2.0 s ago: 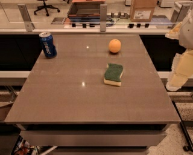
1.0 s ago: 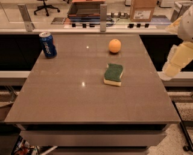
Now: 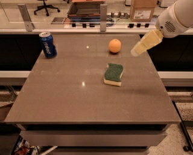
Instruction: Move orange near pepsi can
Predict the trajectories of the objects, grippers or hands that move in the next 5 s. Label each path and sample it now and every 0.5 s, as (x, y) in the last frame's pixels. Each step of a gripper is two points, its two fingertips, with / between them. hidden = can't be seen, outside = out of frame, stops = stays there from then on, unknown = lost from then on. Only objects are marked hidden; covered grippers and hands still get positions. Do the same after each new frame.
robot gripper with yellow fingers: (133, 53)/(154, 27) (125, 49)/(144, 28) (120, 48)/(137, 30) (118, 47)/(135, 30) (115, 45)/(130, 30) (109, 45)/(122, 32) (106, 46)/(118, 34) (105, 46)/(114, 38) (108, 46)/(112, 41) (107, 46)/(111, 41) (106, 46)/(110, 41)

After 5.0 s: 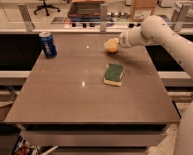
orange: (112, 45) (111, 41) (107, 39) (98, 40) (89, 41) (80, 43) (71, 46) (66, 48) (63, 50) (63, 51) (63, 52)
robot gripper with yellow fingers: (106, 46)/(110, 41) (103, 42)/(108, 37) (99, 39)/(104, 35) (91, 40)/(96, 35) (82, 42)/(86, 37) (72, 45)/(77, 39) (63, 48)/(67, 42) (58, 51)/(62, 45) (56, 54)/(60, 47) (56, 55)/(60, 49) (56, 56)/(60, 49)

